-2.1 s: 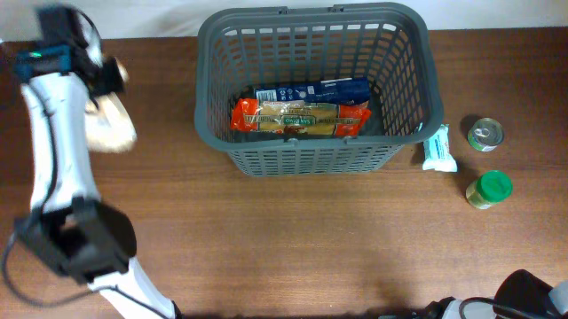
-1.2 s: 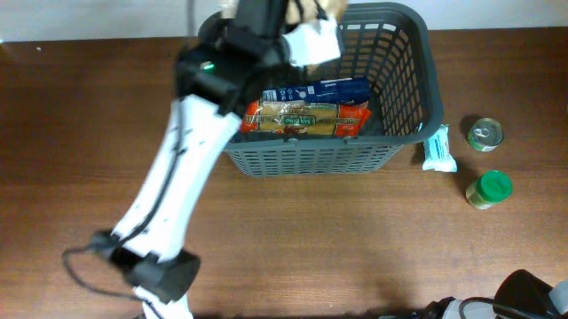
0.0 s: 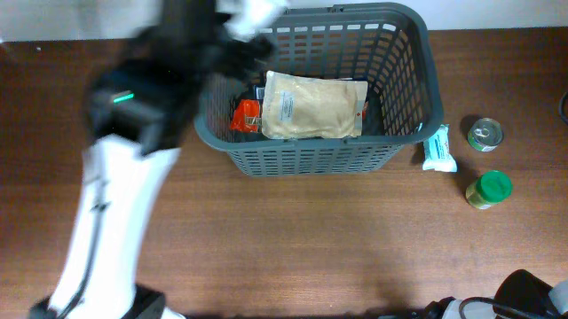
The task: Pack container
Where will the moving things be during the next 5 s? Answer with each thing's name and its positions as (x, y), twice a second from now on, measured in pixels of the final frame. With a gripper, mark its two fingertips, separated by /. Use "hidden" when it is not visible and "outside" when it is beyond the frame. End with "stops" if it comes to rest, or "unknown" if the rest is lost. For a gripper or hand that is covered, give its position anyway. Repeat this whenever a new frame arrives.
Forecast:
green-lidded jar: (489, 190) (489, 190) (489, 190) (489, 190) (489, 190) (489, 190) (489, 190) (489, 190) (489, 190) (492, 187) (505, 173)
robot's left gripper: outside/(240, 26) (17, 23)/(87, 23) (45, 102)/(99, 92) stops
robot's right gripper: outside (556, 166)/outside (563, 172)/outside (526, 158)/outside (510, 153)/(560, 178) (482, 171)/(525, 194) (468, 181)/(509, 203) (470, 179)/(507, 200) (474, 180)/(508, 200) (478, 182)/(505, 198) (481, 185)/(502, 197)

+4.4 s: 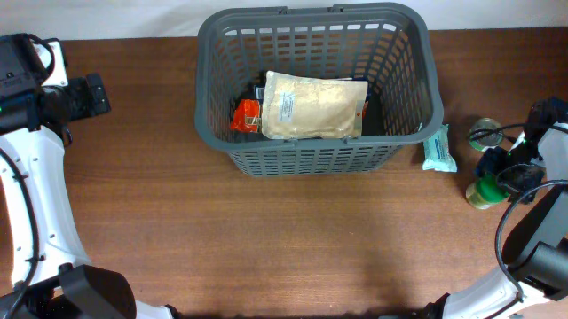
green-lidded jar: (488, 191) (501, 177) (514, 163) (536, 123) (550, 52) (429, 39) (348, 63) (327, 93) (334, 113) (337, 121) (329, 136)
robot's right gripper: (477, 181)/(506, 198) (481, 185)/(502, 197) (490, 176)/(511, 189) (542, 111)/(566, 127) outside (418, 44)/(446, 38) (342, 66)/(363, 62) (319, 90)/(340, 85) (324, 110)/(346, 104) (326, 121)/(347, 115) (326, 107)/(359, 98)

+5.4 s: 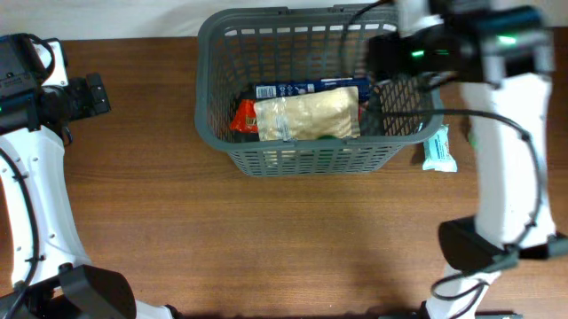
small tin can: (485, 135) (485, 135) (485, 135) (485, 135) (485, 135) (485, 135) (485, 135) (484, 136) (483, 138) (482, 140) (514, 92)
robot's right gripper: (376, 59)/(424, 49) (510, 61)/(560, 77) (483, 107)/(521, 127) (480, 114)/(513, 134) (480, 119)/(510, 139) (474, 124)/(504, 144) (475, 123)/(503, 142) (468, 128)/(494, 145) (470, 132)/(490, 145) (471, 133)/(491, 146) (503, 83)/(525, 98)

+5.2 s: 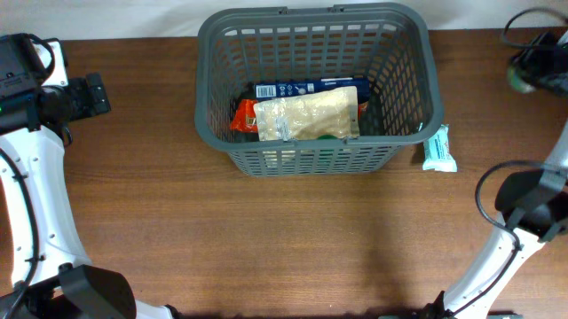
small tin can: (524, 76) (486, 36) (386, 31) hidden (351, 103) (351, 128) hidden hidden hidden hidden hidden
robot's right gripper: (519, 57)/(543, 73) (506, 9)/(537, 21) (357, 44)/(388, 36) (331, 78)/(357, 71) (334, 103)/(358, 97) (337, 90)/(376, 79) (441, 56)/(485, 59) (512, 89)/(546, 111) (431, 128)/(468, 139) (425, 139)/(462, 148) (429, 153)/(447, 158)

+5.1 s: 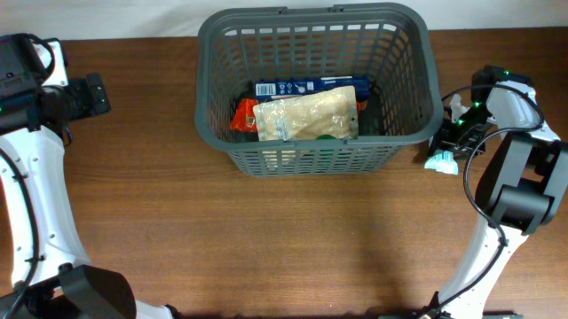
teal packet: (441, 152) (405, 143) (370, 134) (334, 124) stops
robot's right gripper: (431, 155)/(446, 159) (467, 118)/(481, 126) (454, 36)/(478, 34) (355, 78)/(375, 63) (398, 76)/(452, 51) (462, 125)/(546, 88) (458, 124)/(539, 87) (454, 149)/(530, 115) (450, 120)/(525, 92) (457, 153)/(531, 135) (429, 196)/(486, 187)

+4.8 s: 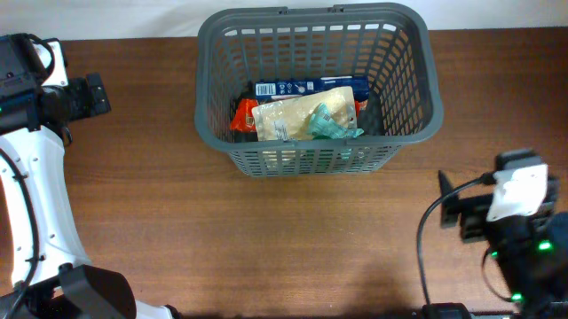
robot's left gripper: (47, 105)/(100, 94) (47, 105)/(100, 94) (47, 105)/(100, 94) (47, 105)/(100, 94) (47, 105)/(100, 94) (80, 96)/(136, 92) (141, 145)/(196, 150) (141, 176)/(196, 179) (140, 188)/(192, 188) (144, 197)/(193, 196) (144, 197)/(194, 197)
robot's right gripper: (442, 175)/(507, 163) (411, 207)/(460, 199) (404, 215)/(451, 208) stops

